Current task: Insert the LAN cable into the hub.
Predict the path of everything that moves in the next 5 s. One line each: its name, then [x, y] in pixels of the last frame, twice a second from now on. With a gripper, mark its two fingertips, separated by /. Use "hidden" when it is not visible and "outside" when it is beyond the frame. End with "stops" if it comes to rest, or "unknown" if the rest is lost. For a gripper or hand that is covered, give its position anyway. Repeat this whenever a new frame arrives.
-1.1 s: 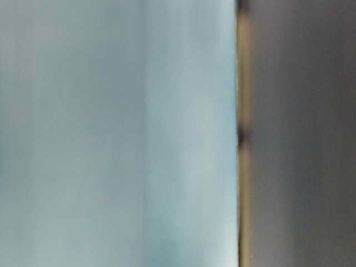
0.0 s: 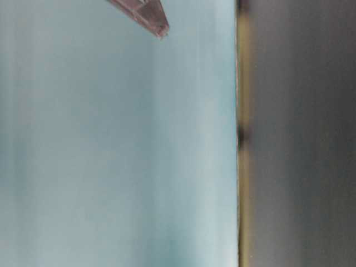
dark grey USB hub: hidden hidden hidden hidden hidden [311, 231] [308, 235] [302, 241] stops
left gripper: [161, 37]/[167, 30] [169, 55]/[172, 40] [171, 56]/[175, 41] [174, 54]/[173, 41] [189, 47]/[192, 33] [257, 59]/[280, 42] [318, 86]/[344, 71] [347, 109]/[355, 97] [355, 115]/[355, 101] [355, 112]/[355, 102] [355, 108]/[355, 101]
right gripper: outside outside [322, 245]/[348, 263] [350, 230]/[355, 250] [355, 239]/[355, 258] [323, 252]/[334, 262] [294, 259]/[313, 263] [289, 266]/[307, 266] stops

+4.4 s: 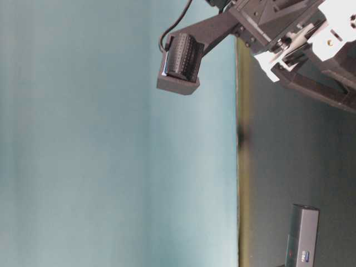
dark grey USB hub: [302, 241] [300, 241] [299, 240] [299, 236] [303, 229] [305, 224] [310, 220] [316, 206] [322, 197] [329, 191] [329, 189]
blue LAN cable: hidden hidden hidden hidden hidden [329, 98] [331, 96] [340, 108] [346, 124] [346, 133] [346, 127]
left gripper: [355, 112]/[355, 102] [355, 108]/[355, 101] [355, 105]/[355, 101] [349, 115]/[350, 112] [331, 146]/[336, 142] [320, 165]/[328, 160] [323, 164]/[331, 159] [336, 155]/[344, 149] [347, 153]/[354, 145] [354, 152]/[355, 145] [353, 149]/[355, 141]
right gripper: [289, 266]/[307, 266] [288, 265]/[306, 266] [287, 264]/[304, 266] [287, 260]/[305, 264] [291, 253]/[310, 258] [292, 247]/[311, 253] [300, 241]/[320, 247] [302, 228]/[323, 233] [305, 219]/[325, 224] [311, 213]/[331, 218] [311, 210]/[332, 214]

